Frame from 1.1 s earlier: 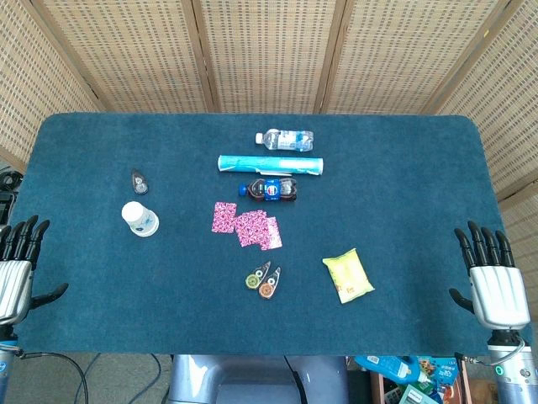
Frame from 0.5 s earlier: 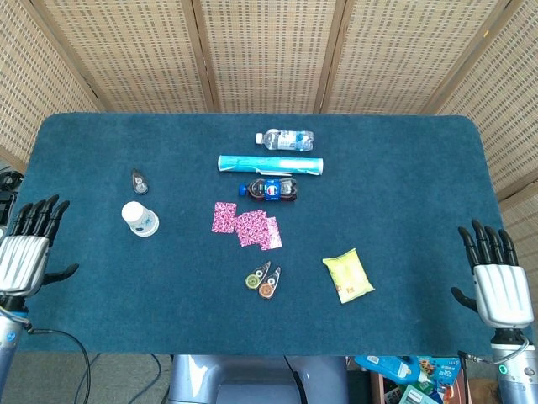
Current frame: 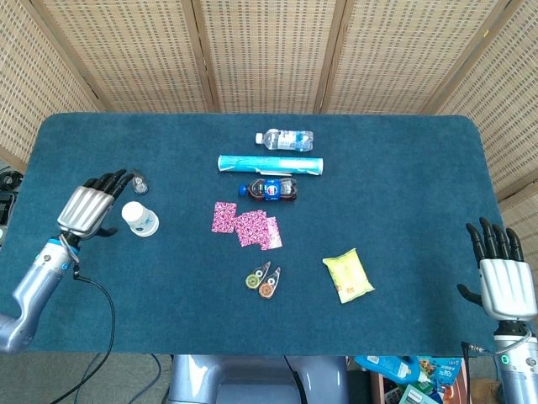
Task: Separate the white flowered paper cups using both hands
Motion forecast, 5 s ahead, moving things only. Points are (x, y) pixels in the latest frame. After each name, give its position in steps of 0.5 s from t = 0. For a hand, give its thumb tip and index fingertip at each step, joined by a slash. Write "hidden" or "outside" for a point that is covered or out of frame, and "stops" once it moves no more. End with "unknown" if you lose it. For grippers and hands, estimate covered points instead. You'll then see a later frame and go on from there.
white flowered paper cup (outer): (140, 219) (140, 219) (139, 217) (145, 212) (179, 208) (238, 213) (282, 220) (300, 225) stops
white flowered paper cup (inner): (141, 221) (141, 221) (141, 219) (147, 213) (182, 208) (241, 214) (285, 221) (303, 226) stops
left robot hand: (117, 230)/(133, 175) (133, 229)/(147, 192) (133, 229)/(143, 198) (141, 224)/(144, 194) (173, 219)/(171, 189) (230, 223)/(230, 193) (272, 228)/(274, 199) (292, 232)/(294, 204) (298, 235)/(299, 206) stops
right robot hand: (458, 285)/(467, 224) (462, 282)/(474, 221) (465, 281)/(477, 220) (460, 277)/(471, 217) (438, 265)/(440, 215) (401, 248)/(388, 216) (360, 237)/(343, 215) (336, 235)/(320, 217) (326, 236)/(311, 220) (322, 237)/(307, 222) (320, 238)/(305, 224)

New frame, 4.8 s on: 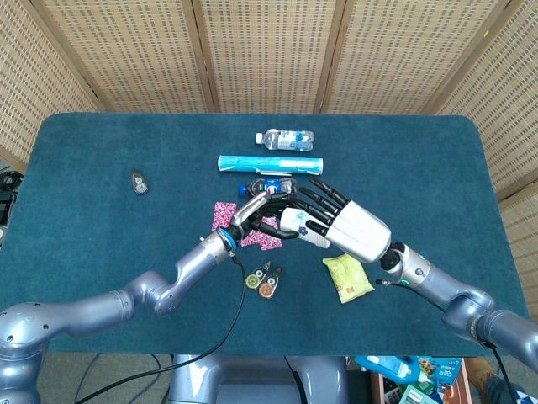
white flowered paper cup (outer): (303, 226) (303, 226) (304, 228) (305, 228) (304, 227) (283, 211) (235, 186) (182, 188) (147, 199) (145, 211) (158, 221)
white flowered paper cup (inner): (307, 228) (307, 228) (308, 230) (310, 230) (310, 230) (321, 226) (349, 237) (366, 237) (368, 233) (363, 227) hidden
left robot hand: (298, 235)/(298, 206) (298, 236)/(298, 206) (299, 237)/(299, 207) (299, 237)/(299, 207) (298, 236)/(298, 207) (277, 221)/(277, 194) (229, 197)/(228, 169) (177, 199)/(177, 170) (142, 209)/(145, 181) (137, 219)/(141, 184) (137, 216)/(140, 157)
right robot hand: (320, 237)/(306, 223) (319, 238)/(304, 225) (320, 239)/(306, 226) (321, 239)/(307, 226) (322, 239)/(308, 227) (334, 240)/(322, 227) (350, 244)/(338, 228) (357, 234)/(338, 237) (357, 226)/(333, 236) (352, 221)/(325, 228) (346, 221)/(314, 212)

